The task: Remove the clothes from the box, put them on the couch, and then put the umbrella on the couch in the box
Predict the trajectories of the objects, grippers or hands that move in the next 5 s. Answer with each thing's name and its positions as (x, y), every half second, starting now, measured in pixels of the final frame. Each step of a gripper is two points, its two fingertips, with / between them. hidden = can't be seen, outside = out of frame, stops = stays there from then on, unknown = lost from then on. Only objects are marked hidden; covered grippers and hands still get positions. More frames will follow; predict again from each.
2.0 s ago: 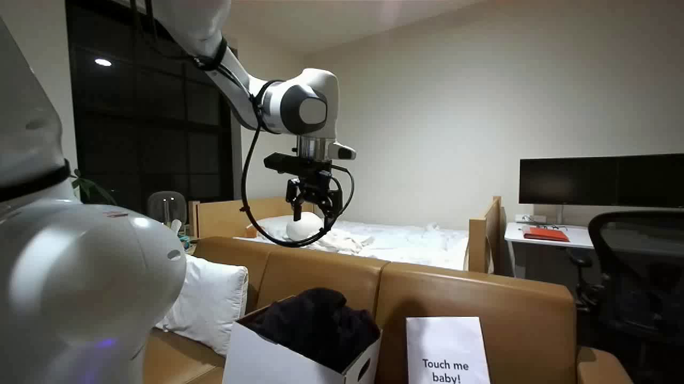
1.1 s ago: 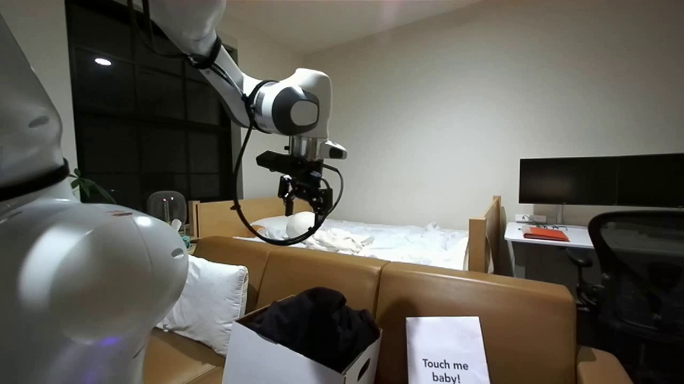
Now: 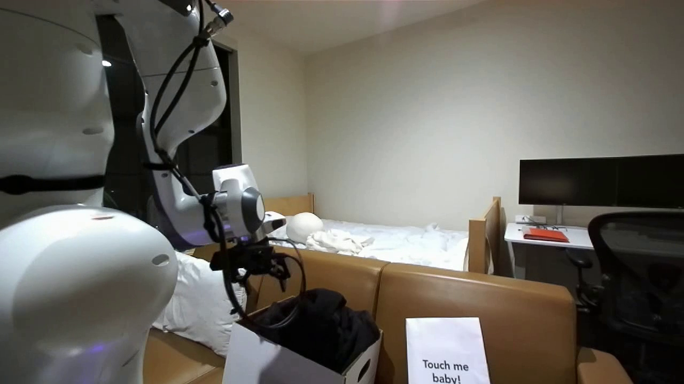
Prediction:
black garment: (314, 331) (314, 331) (314, 334) (314, 337) (314, 338) (315, 338) (317, 338) (318, 338) (325, 321) (342, 293) (374, 264)
gripper: (281, 290)/(250, 293) (284, 280)/(253, 284) (297, 277)/(270, 285) (320, 319)/(294, 333) (313, 340)/(285, 348) (319, 332)/(299, 336) (310, 337)/(304, 337) (307, 339)/(305, 339) (342, 266)/(341, 266) (374, 197)/(373, 197) (407, 133)/(406, 133)

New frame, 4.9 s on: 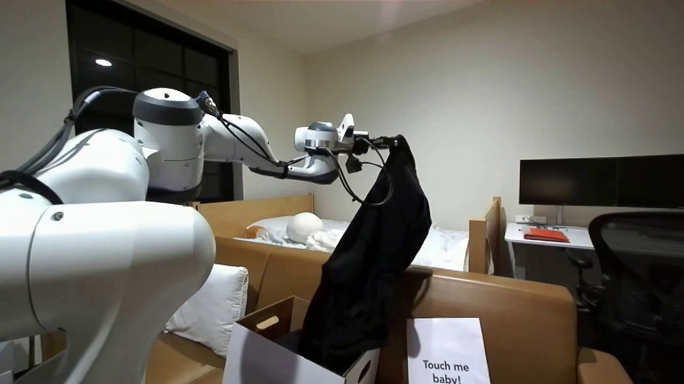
black garment: (368, 271) (417, 219) (440, 230) (456, 257) (470, 284) (468, 313) (466, 342) (465, 362) hidden hidden hidden
gripper: (404, 142)/(403, 143) (428, 67)/(427, 67) (499, 5)/(498, 7) (505, 71)/(504, 73) (451, 141)/(450, 142) (473, 166)/(471, 168) (482, 255)/(480, 257) (473, 271)/(460, 281) (450, 225)/(429, 239) (447, 278)/(418, 286) (414, 296)/(384, 299)

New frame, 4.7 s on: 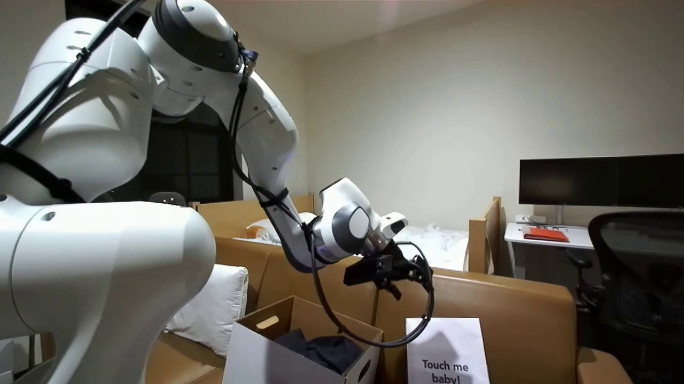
gripper: (431, 291)/(402, 296) (415, 293)/(386, 296) (375, 298)/(351, 297) (363, 303)/(349, 299) (341, 294)/(330, 299) (303, 349)/(291, 357) (303, 350)/(297, 349) (312, 344)/(307, 345) (344, 294)/(334, 299) (330, 328)/(319, 333) (317, 360)/(309, 357)

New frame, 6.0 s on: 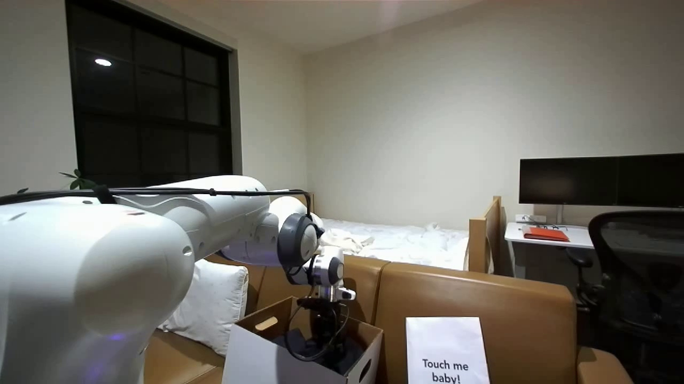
navy jacket with white stripes: (318, 354) (318, 354) (318, 354) (318, 354) (320, 353) (321, 354) (323, 347) (326, 323) (341, 302) (356, 292) (372, 283)
gripper: (337, 355)/(321, 348) (319, 340)/(306, 332) (296, 348)/(283, 339) (294, 344)/(286, 331) (298, 355)/(293, 345) (302, 355)/(301, 352) (314, 322)/(314, 322) (335, 270)/(335, 270) (363, 227)/(362, 227) (398, 211)/(398, 211) (401, 197)/(401, 197)

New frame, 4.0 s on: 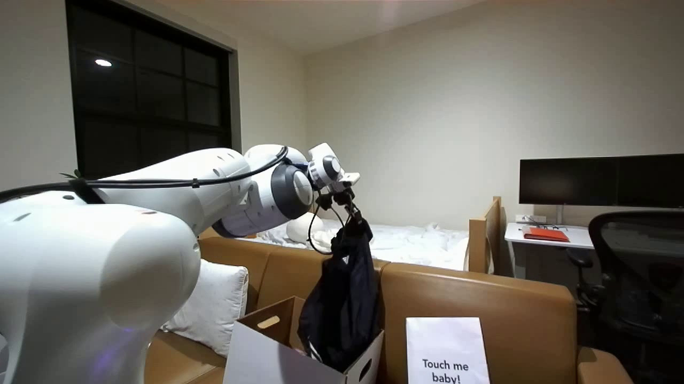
navy jacket with white stripes: (341, 302) (356, 292) (372, 283) (396, 260) (425, 225) (449, 199) (485, 185) (540, 196) (549, 214) (534, 240) (520, 271)
gripper: (363, 227)/(362, 227) (398, 211)/(398, 211) (401, 197)/(401, 197) (415, 152)/(415, 152) (428, 100)/(428, 100) (448, 45)/(448, 44) (495, 9)/(495, 8) outside (551, 11)/(551, 9) (536, 88)/(537, 86) (516, 120)/(516, 119)

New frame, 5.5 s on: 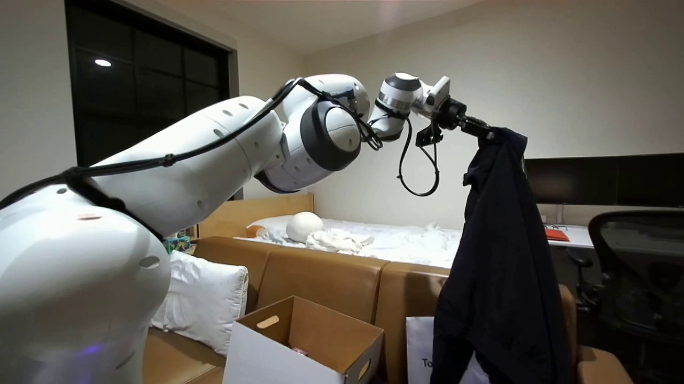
navy jacket with white stripes: (501, 288) (492, 308) (488, 319) (482, 334) (480, 348) (479, 361) (481, 379) (480, 377) stops
gripper: (505, 140)/(505, 140) (495, 185)/(496, 185) (489, 205)/(490, 205) (476, 244)/(477, 245) (471, 271)/(472, 272) (496, 332)/(497, 333) outside (516, 381)/(516, 381) (492, 373)/(488, 370) (484, 324)/(473, 330) (510, 273)/(500, 296)

